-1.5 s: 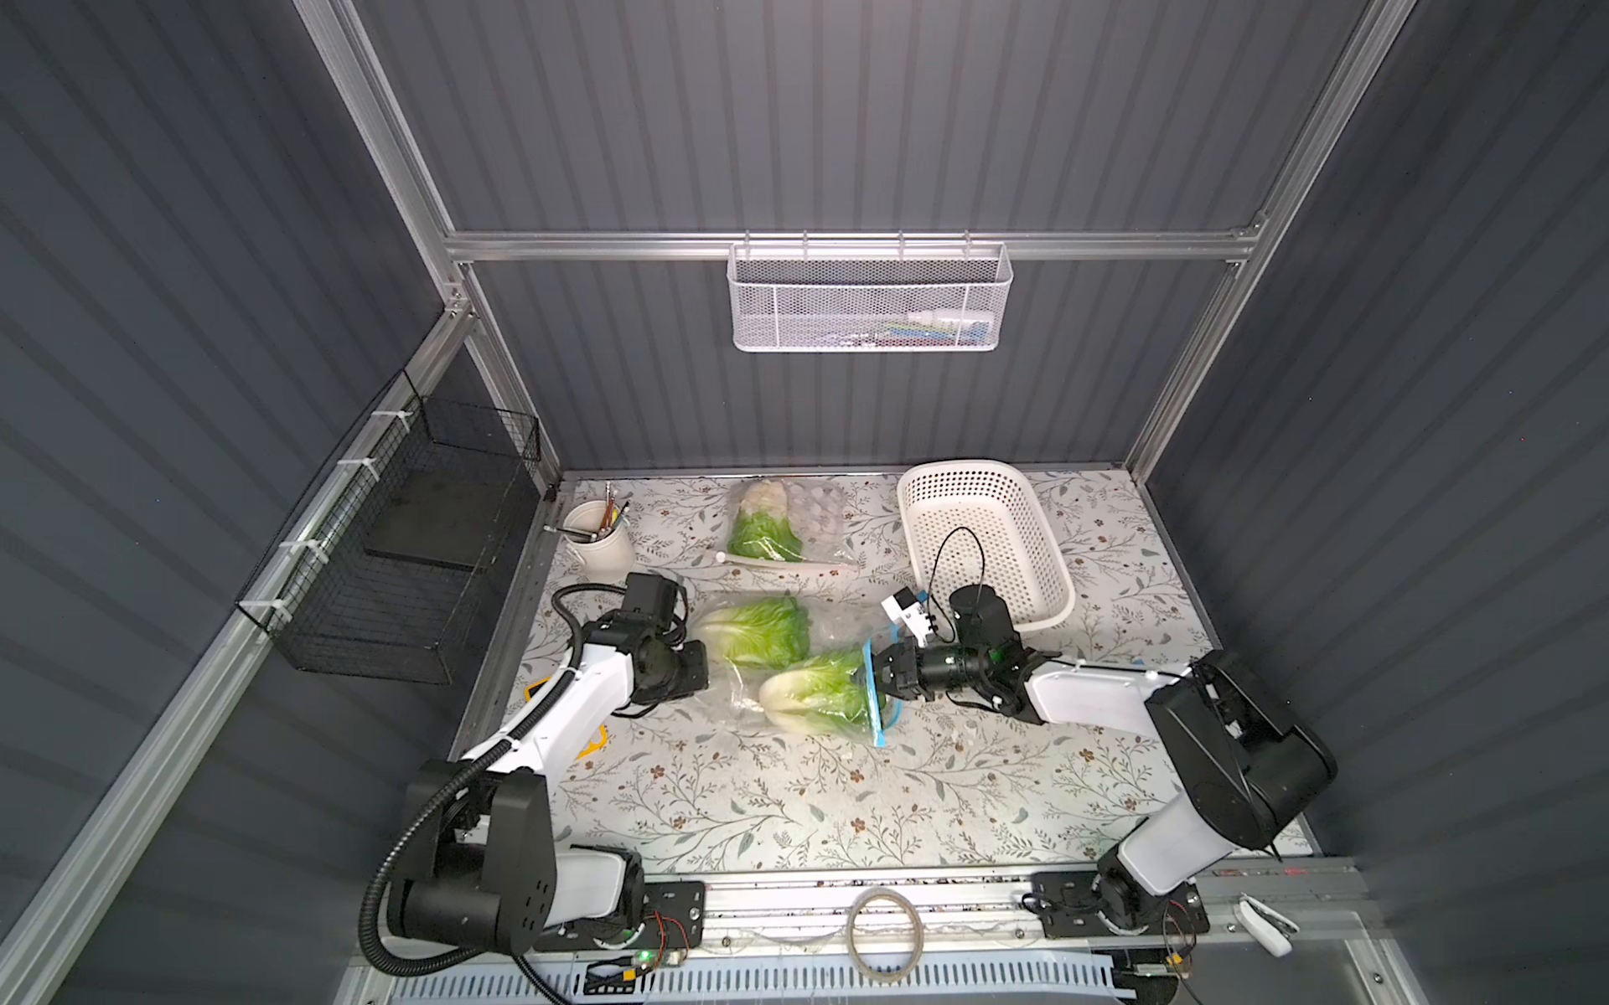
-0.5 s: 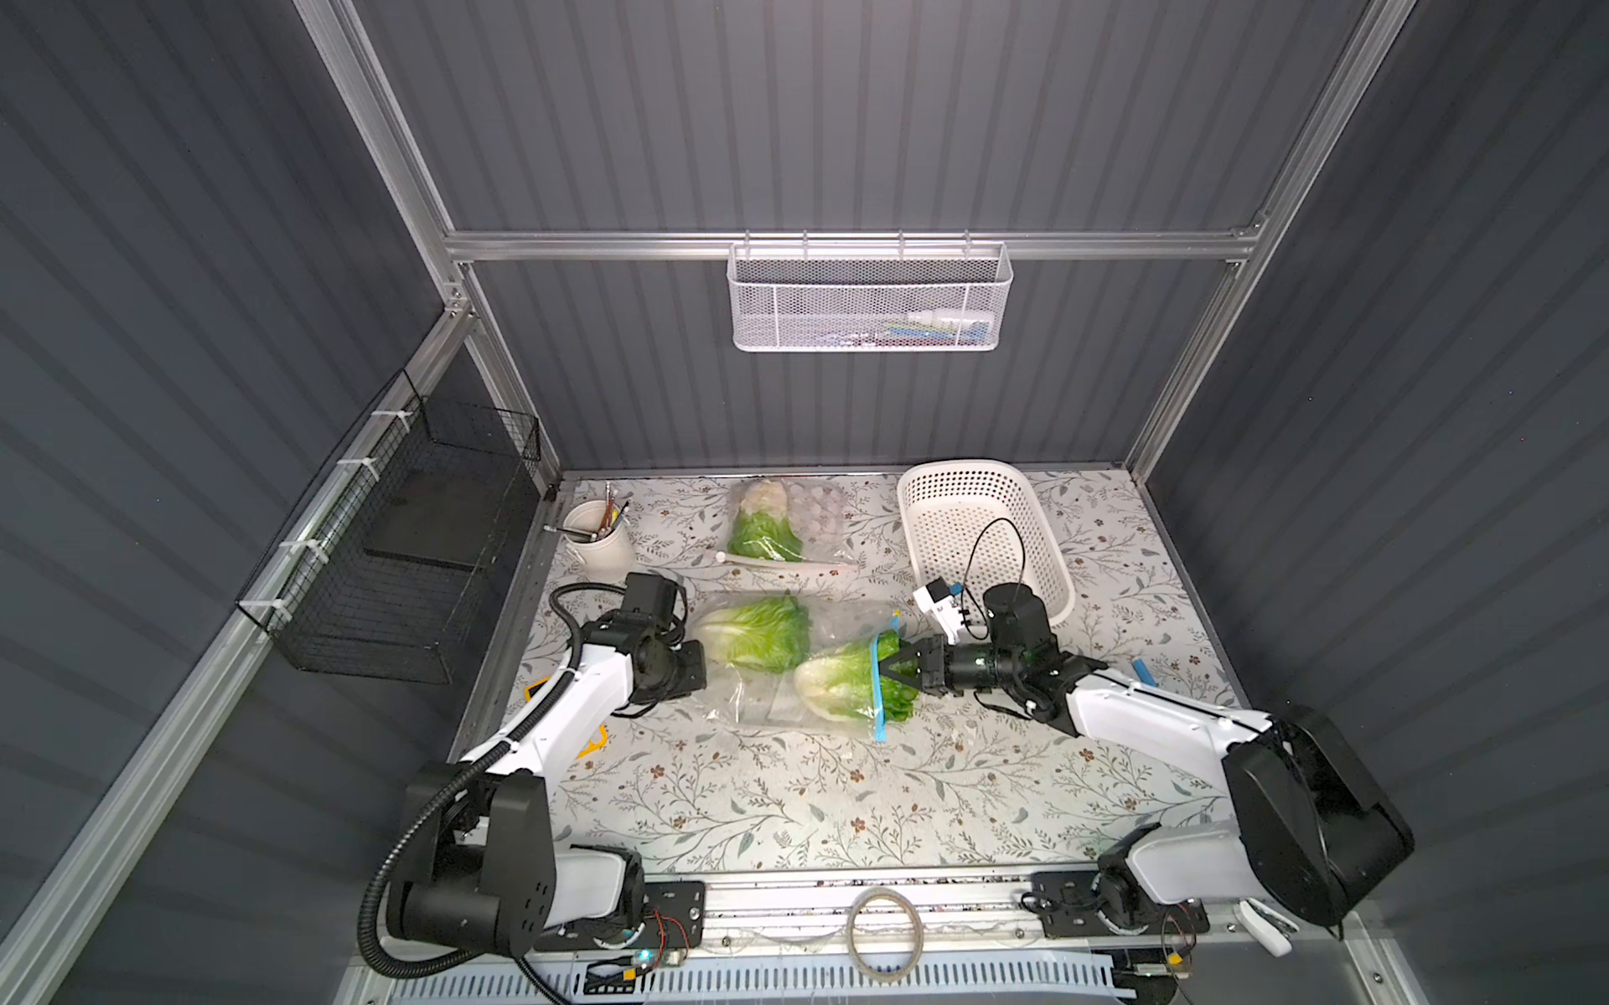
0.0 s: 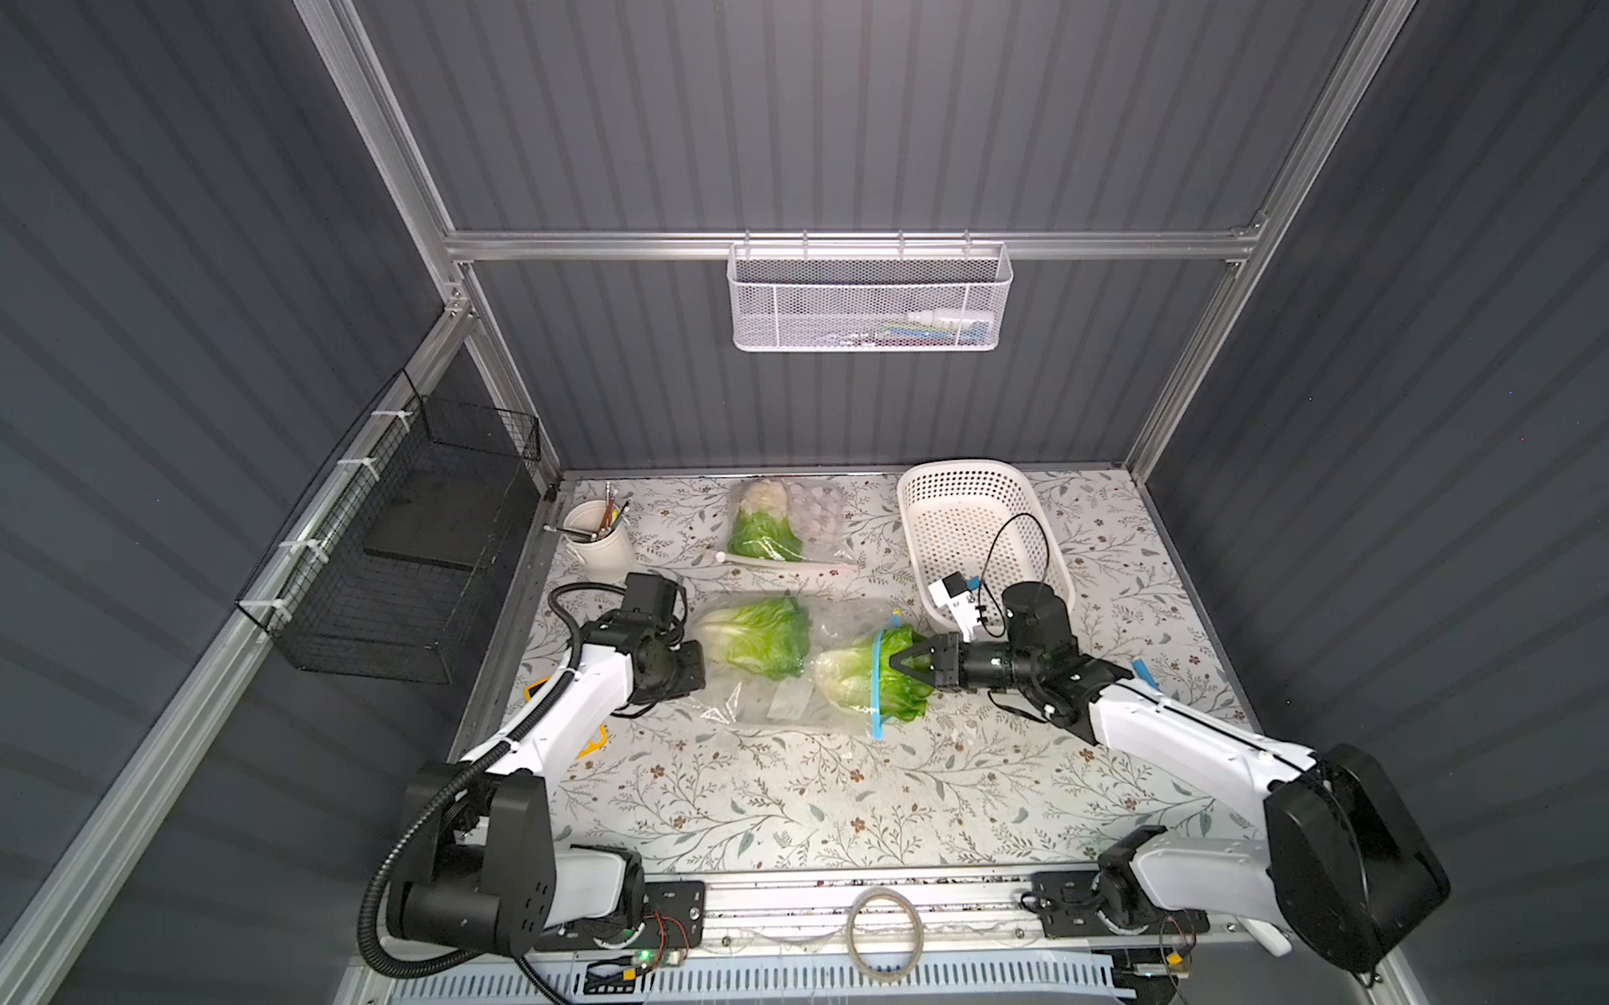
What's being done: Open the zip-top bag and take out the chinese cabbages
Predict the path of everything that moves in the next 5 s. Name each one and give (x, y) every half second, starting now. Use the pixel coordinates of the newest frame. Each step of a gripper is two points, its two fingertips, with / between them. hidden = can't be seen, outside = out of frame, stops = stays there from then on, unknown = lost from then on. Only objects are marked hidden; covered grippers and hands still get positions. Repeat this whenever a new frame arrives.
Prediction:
green chinese cabbage: (875, 676) (902, 673) (929, 671) (955, 668) (987, 630) (999, 581) (987, 540) (972, 518) (965, 520) (956, 514) (951, 531)
robot's right gripper: (892, 661)/(892, 661) (911, 661)/(911, 661) (940, 660)/(940, 660) (967, 651)/(968, 651) (991, 615)/(992, 615) (1006, 566)/(1007, 566) (993, 519)/(994, 519) (976, 494)/(977, 494) (971, 497)/(972, 498) (964, 493)/(966, 494) (956, 510)/(966, 520)

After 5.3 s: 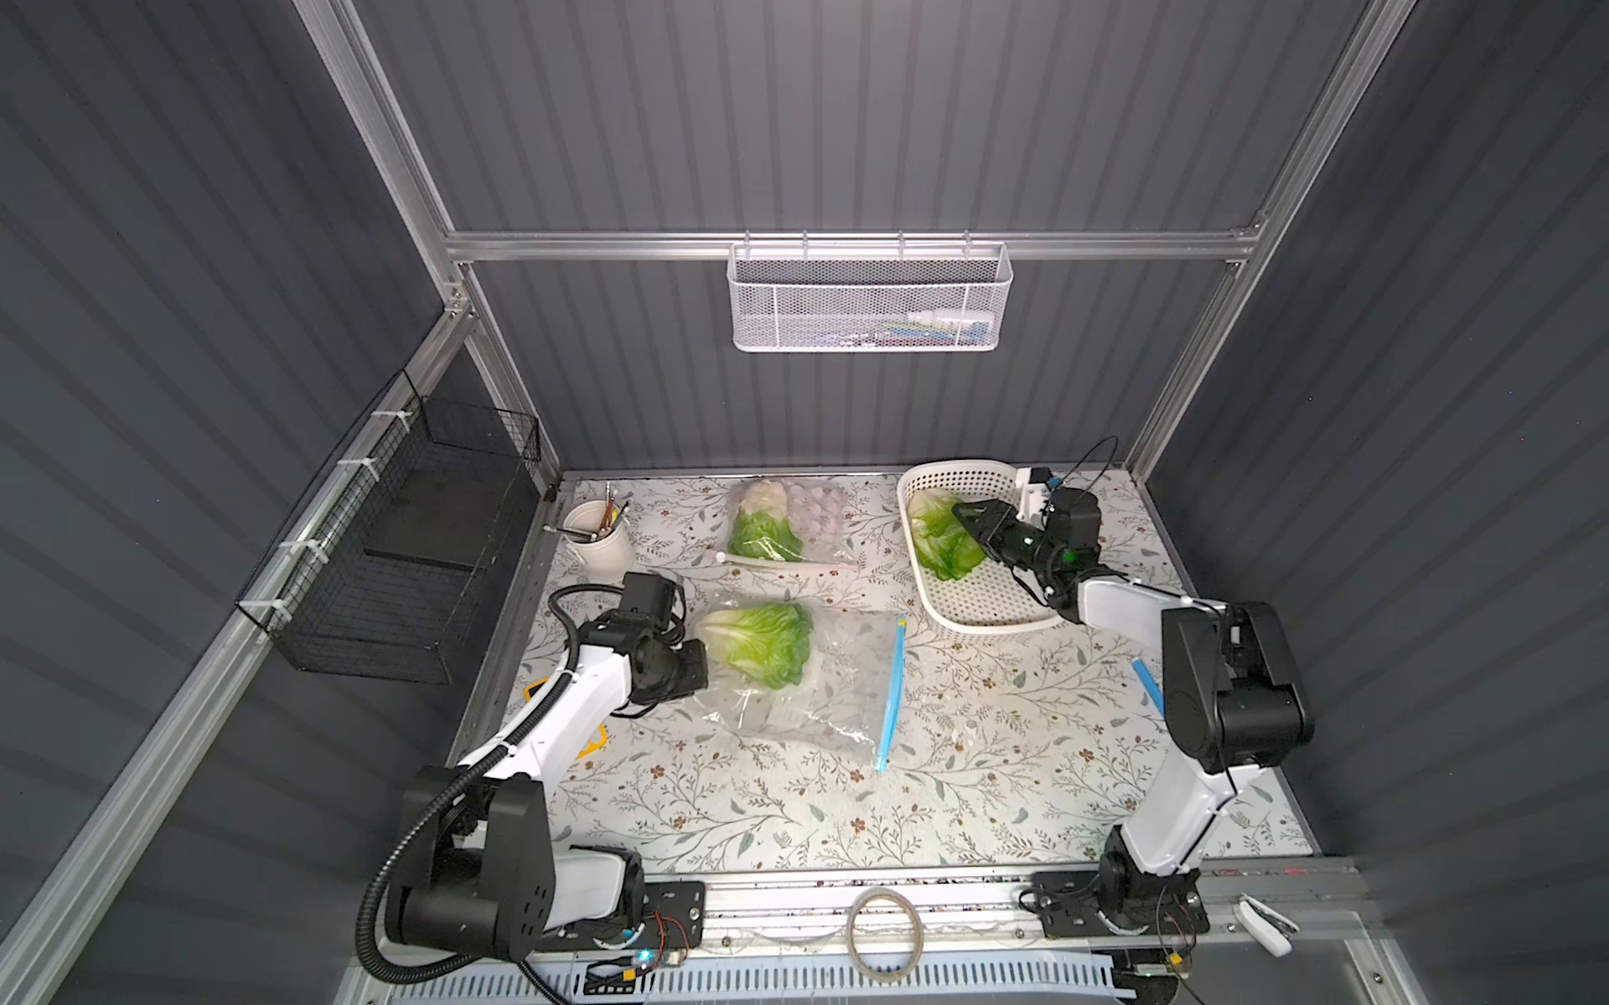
robot's left gripper: (694, 681)/(695, 681) (696, 681)/(697, 680) (699, 682)/(700, 682) (702, 684)/(704, 684) (691, 686)/(716, 680) (676, 689)/(726, 676) (660, 666)/(719, 651) (666, 632)/(708, 622) (669, 635)/(691, 617) (695, 640)/(710, 621) (710, 630)/(710, 629)
robot's right gripper: (954, 507)/(964, 517) (951, 537)/(962, 546) (917, 646)/(933, 651) (901, 654)/(911, 663) (891, 651)/(891, 651) (890, 649)/(890, 649) (892, 658)/(892, 658) (895, 661)/(895, 661) (899, 670)/(899, 671) stops

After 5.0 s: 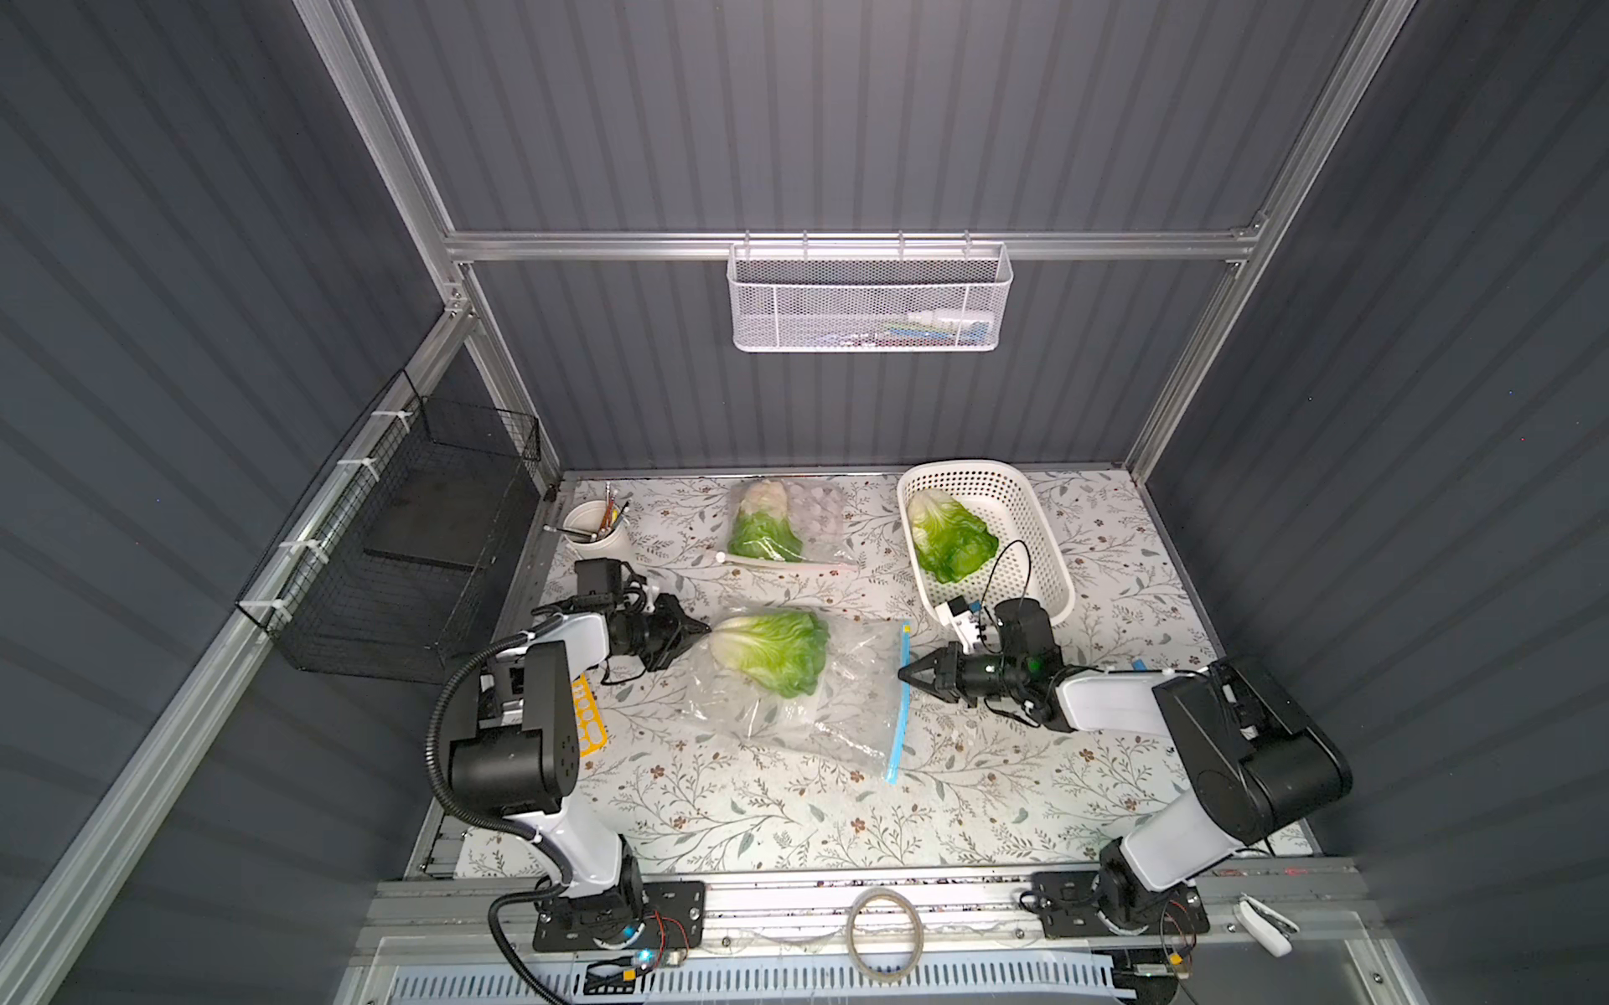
green chinese cabbage: (772, 648) (774, 651) (784, 641) (798, 656) (806, 668) (804, 673) stops
robot's left gripper: (709, 631)/(710, 629) (709, 618)/(709, 617) (712, 590)/(712, 589) (720, 578)/(720, 577) (728, 579)/(728, 578) (732, 575)/(732, 575) (719, 610)/(720, 610) (712, 636)/(713, 635) (711, 649)/(712, 648) stops

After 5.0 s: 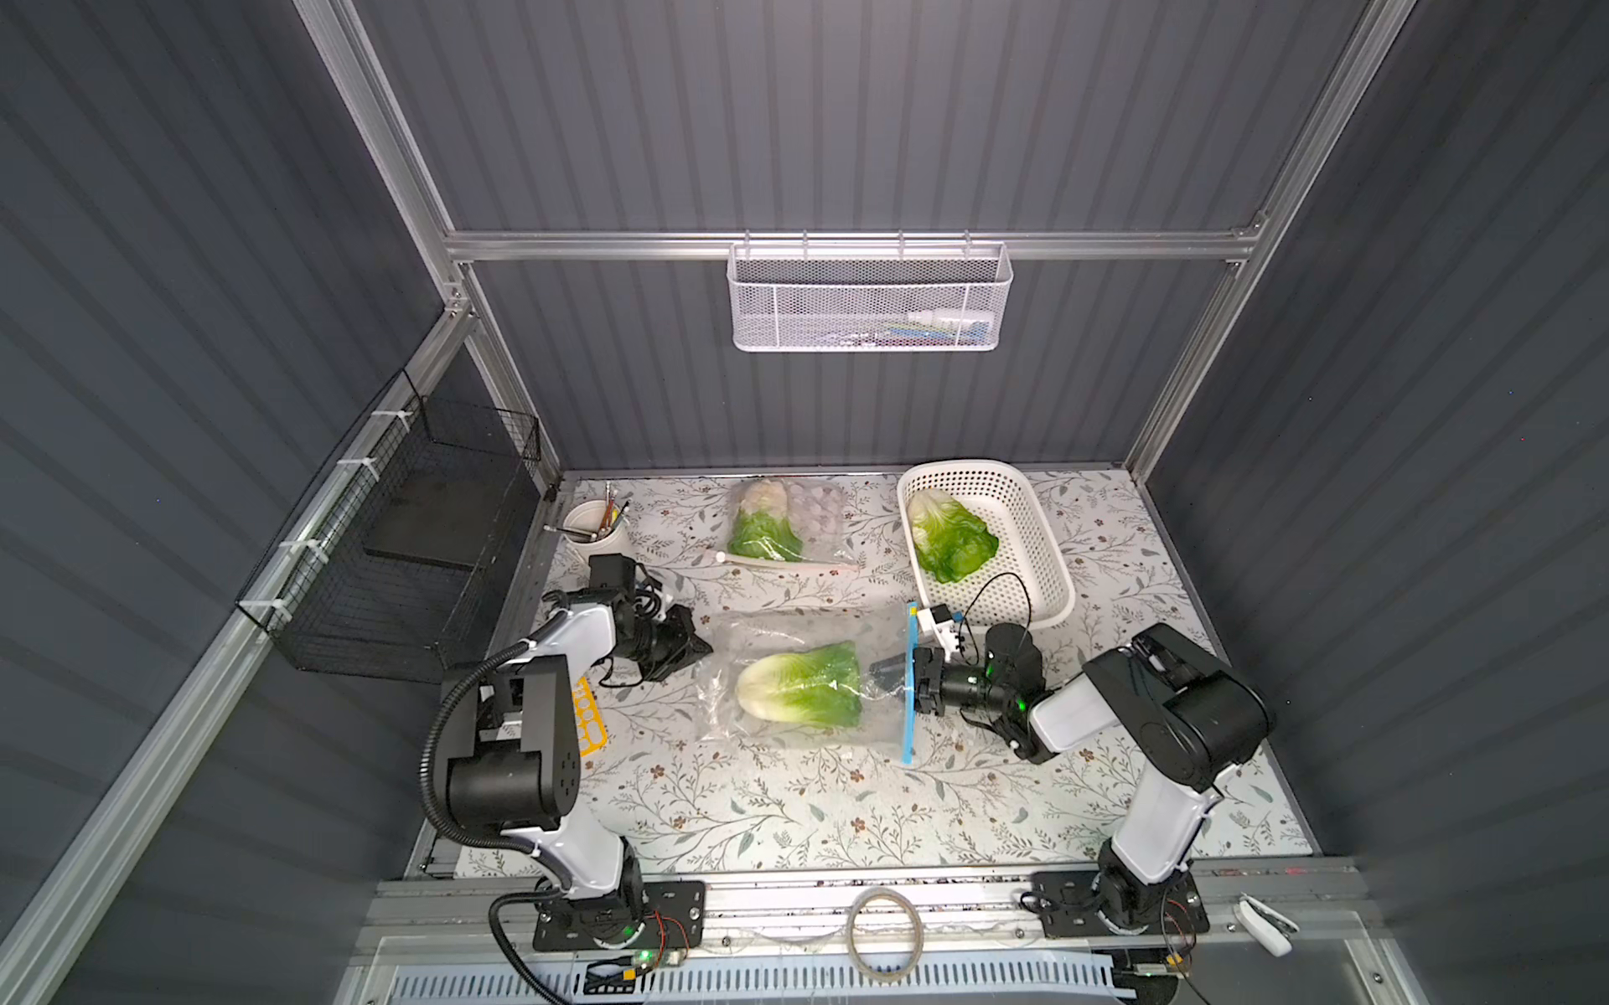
robot's right gripper: (870, 671)/(874, 680) (853, 671)/(859, 680) (848, 677)/(852, 682) (845, 670)/(849, 678) (840, 670)/(843, 676) (835, 672)/(838, 679) (834, 675)/(834, 676) (841, 675)/(841, 675) (854, 677)/(855, 677) stops

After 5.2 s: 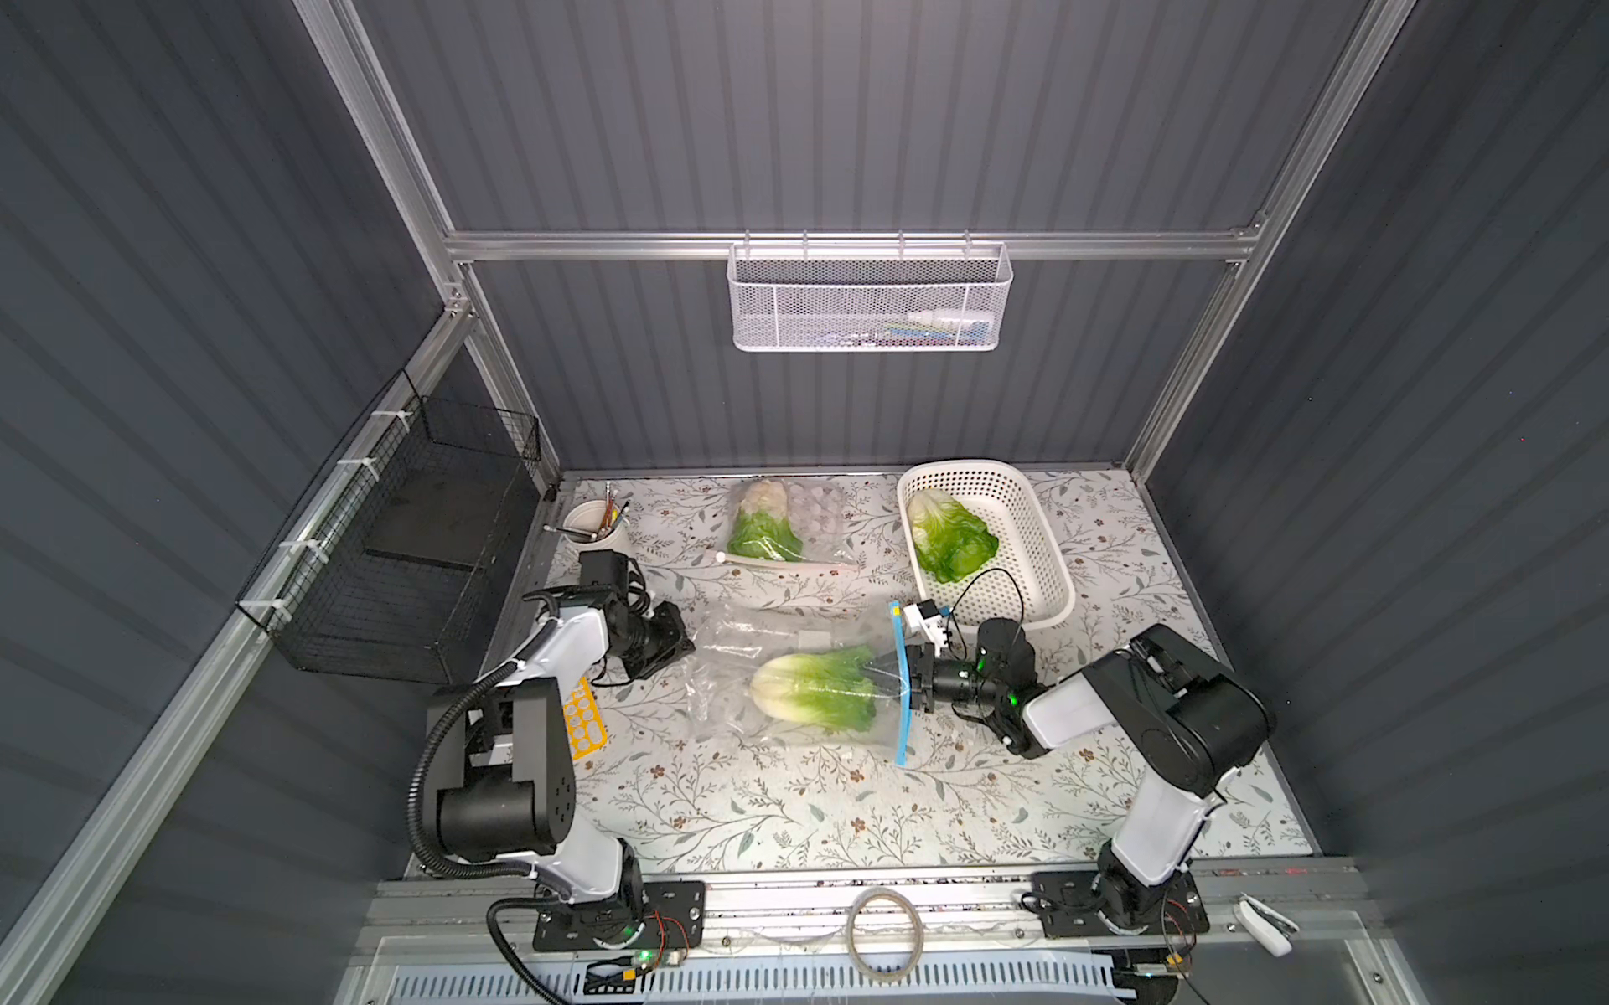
green chinese cabbage: (817, 688) (817, 688) (820, 689) (829, 690) (856, 688) (887, 688) (919, 687) (949, 686) (973, 685) (998, 671) (1027, 616)
robot's right gripper: (860, 671)/(862, 677) (857, 665)/(859, 672) (856, 667)/(856, 667) (868, 670)/(868, 671) (882, 663)/(882, 663) (905, 669)/(905, 669) (932, 669)/(932, 669) (961, 664)/(961, 664) (983, 665)/(983, 665) (1008, 656)/(1009, 656) (1023, 615)/(1024, 615)

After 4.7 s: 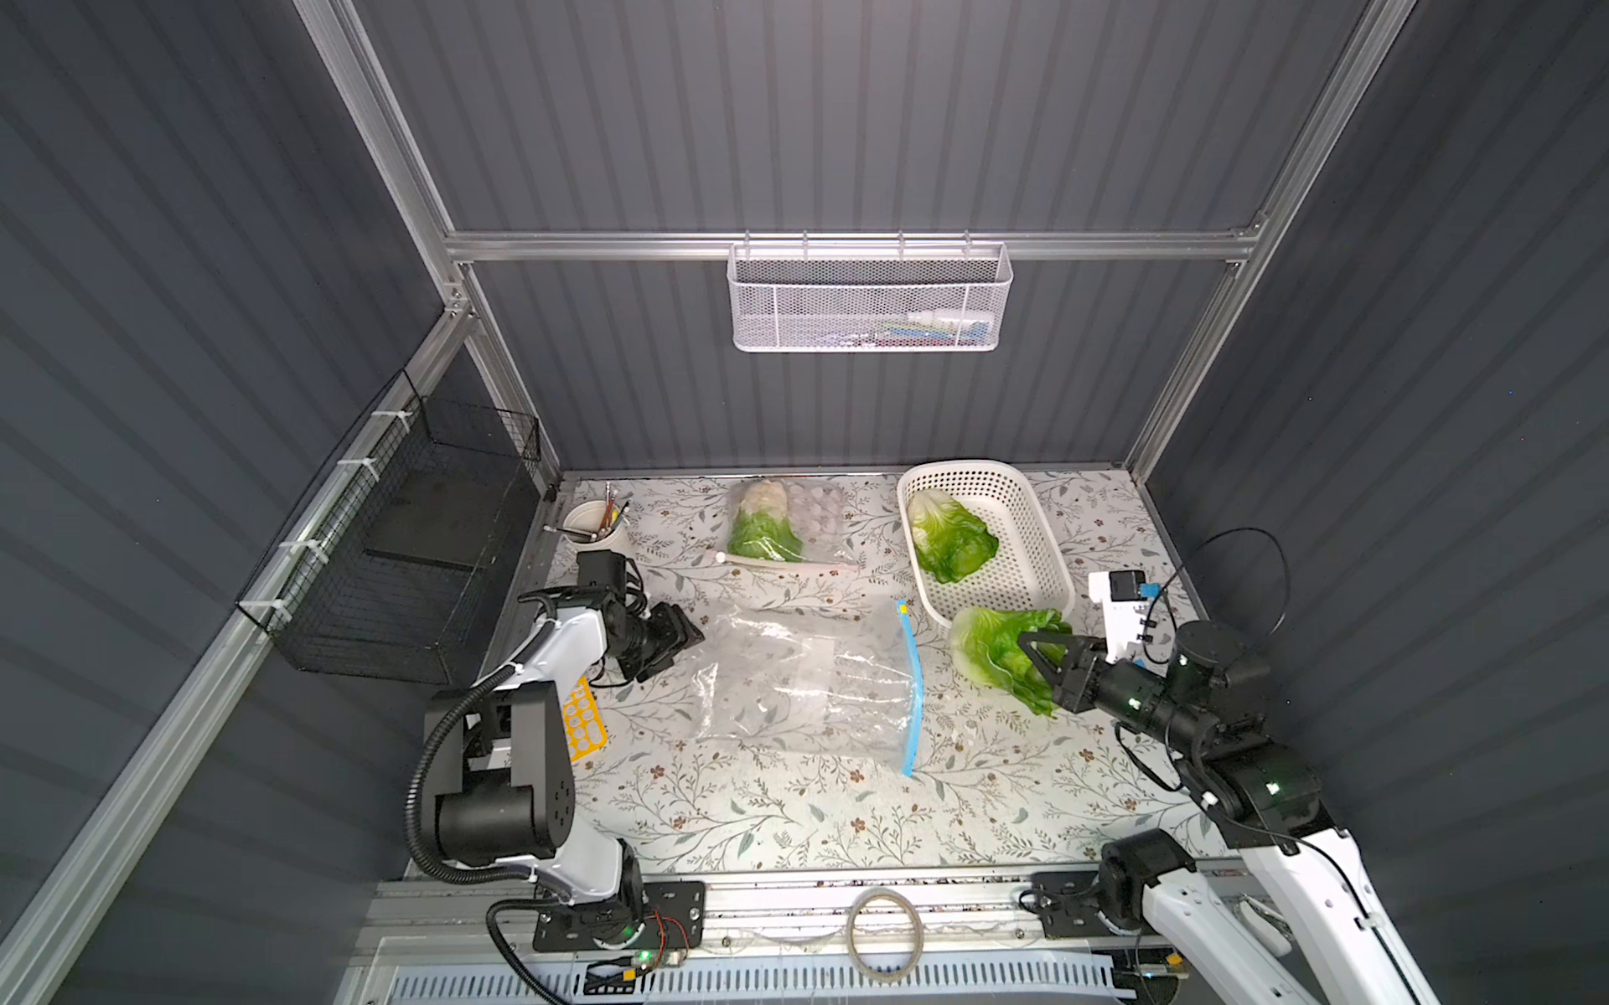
green chinese cabbage: (1013, 653) (1039, 583) (1058, 521) (1045, 501) (1028, 501) (1016, 517) (1003, 524) stops
robot's left gripper: (672, 660)/(701, 637) (668, 660)/(704, 631) (669, 657)/(704, 628) (676, 654)/(709, 625) (681, 652)/(713, 624) (685, 653)/(716, 624) (687, 652)/(717, 623) (686, 644)/(716, 616) (665, 613)/(700, 589) (629, 533)/(680, 515) (601, 565)/(660, 546)
robot's right gripper: (1020, 639)/(1021, 639) (1035, 576)/(1035, 576) (1062, 489)/(1062, 489) (1048, 462)/(1048, 462) (1035, 473)/(1035, 473) (1026, 496)/(1027, 497) (1019, 510)/(1020, 512) (1010, 510)/(1021, 524) (1033, 501)/(1057, 516) (1002, 499)/(1040, 500) (909, 511)/(952, 493)

